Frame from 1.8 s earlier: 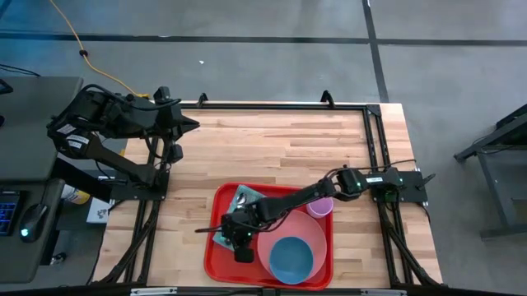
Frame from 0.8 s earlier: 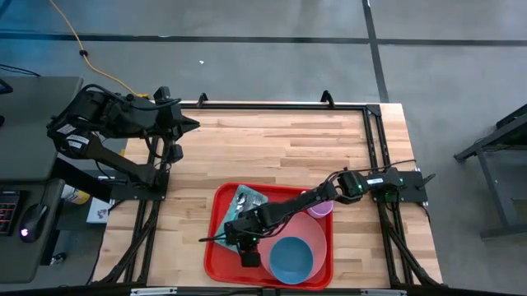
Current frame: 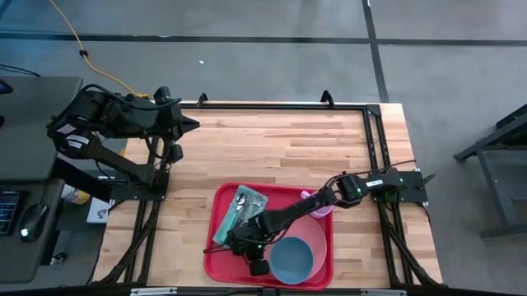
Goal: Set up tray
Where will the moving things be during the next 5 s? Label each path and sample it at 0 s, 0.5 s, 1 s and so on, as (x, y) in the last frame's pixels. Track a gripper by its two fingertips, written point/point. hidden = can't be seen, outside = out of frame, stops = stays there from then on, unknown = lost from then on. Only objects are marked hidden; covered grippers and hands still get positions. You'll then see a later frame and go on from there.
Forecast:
teal napkin: (240, 219) (240, 219) (240, 219) (240, 219) (242, 225) (245, 232) stops
green-handled spoon: (233, 217) (233, 217) (233, 217) (233, 217) (235, 224) (237, 233) stops
black-handled knife: (239, 220) (239, 220) (239, 220) (239, 220) (241, 226) (244, 234) stops
silver fork: (249, 224) hidden hidden (249, 224) (252, 227) (255, 233) stops
robot's left gripper: (199, 122)/(200, 126) (199, 123)/(200, 126) (199, 123)/(200, 126) (199, 123)/(199, 126) (198, 123)/(199, 127) (198, 124)/(199, 127) (198, 124)/(199, 127) (197, 123)/(198, 127) (166, 109)/(167, 113) (155, 131)/(154, 135) (162, 144)/(161, 148)
robot's right gripper: (249, 260)/(249, 260) (234, 249)/(234, 249) (231, 239)/(231, 239) (234, 246)/(234, 246) (241, 257)/(241, 257) (250, 265)/(250, 265) (240, 264)/(240, 264) (233, 235)/(233, 235) (268, 175)/(268, 175) (345, 138)/(345, 138) (366, 141)/(366, 141)

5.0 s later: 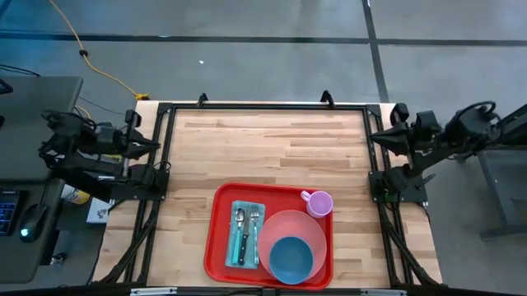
robot's left gripper: (162, 144)/(162, 148) (192, 157)/(192, 160) (203, 161)/(203, 164) (209, 171)/(208, 174) (209, 169)/(208, 170) (210, 164)/(210, 164) (209, 158)/(210, 159) (207, 149)/(208, 152) stops
robot's right gripper: (366, 141)/(366, 141) (369, 143)/(369, 143) (371, 144)/(371, 144) (360, 150)/(360, 150) (349, 153)/(349, 153) (336, 156)/(336, 156) (330, 161)/(330, 161) (331, 154)/(331, 154) (332, 149)/(332, 149) stops

